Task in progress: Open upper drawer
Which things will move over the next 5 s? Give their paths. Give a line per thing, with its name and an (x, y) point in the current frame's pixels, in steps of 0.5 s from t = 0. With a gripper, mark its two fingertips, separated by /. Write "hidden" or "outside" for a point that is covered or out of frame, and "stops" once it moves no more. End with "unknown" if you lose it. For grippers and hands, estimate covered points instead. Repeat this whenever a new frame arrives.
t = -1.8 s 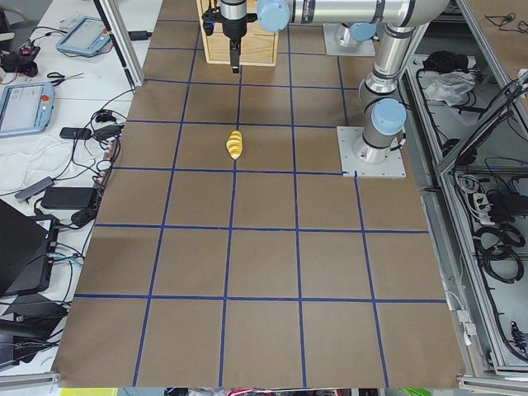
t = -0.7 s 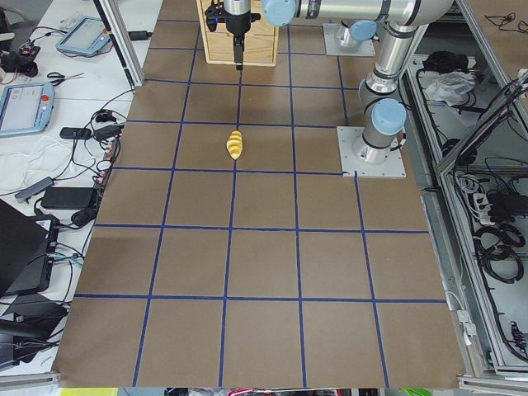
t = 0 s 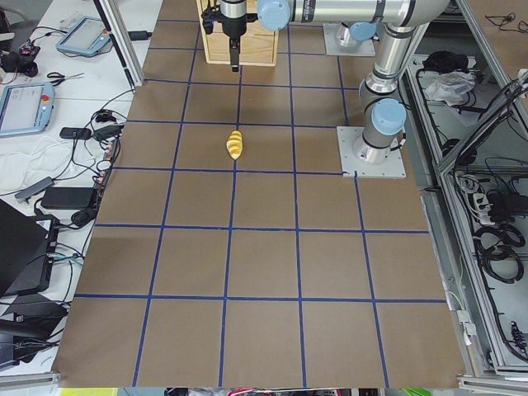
black robot gripper: (235, 71)/(235, 66) (236, 60)/(236, 55) (236, 48)/(236, 44) (238, 37)/(238, 33) (237, 36)/(237, 32) (237, 34)/(237, 31) (235, 35)/(235, 32) stops

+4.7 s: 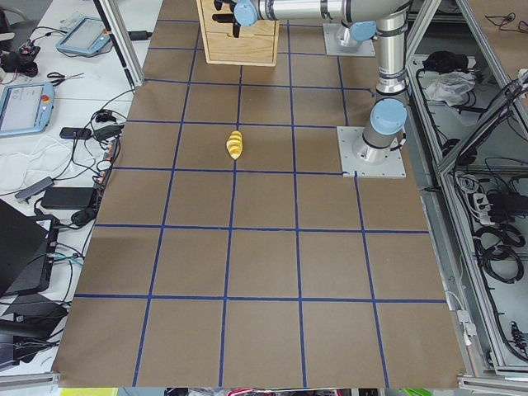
black robot gripper: (236, 37)/(236, 34) (235, 39)/(235, 35) (234, 41)/(234, 37) (233, 43)/(233, 39) (233, 43)/(233, 39) (232, 44)/(232, 40) (232, 45)/(232, 41) (231, 47)/(231, 43) stops

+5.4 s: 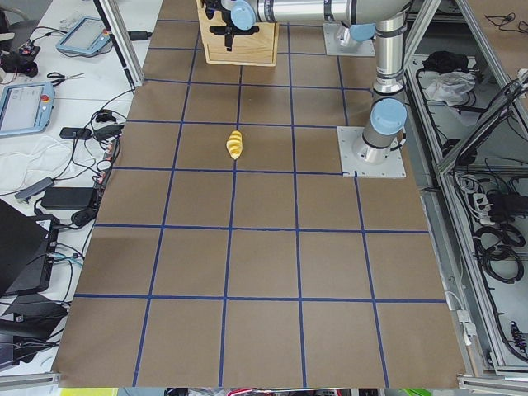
black robot gripper: (229, 51)/(229, 47) (226, 53)/(226, 49) (224, 55)/(224, 51) (223, 57)/(223, 52) (222, 58)/(222, 54) (223, 58)/(223, 54) (223, 57)/(223, 53) (220, 57)/(220, 52) (225, 61)/(225, 56) (233, 67)/(233, 62) (238, 72)/(238, 67)

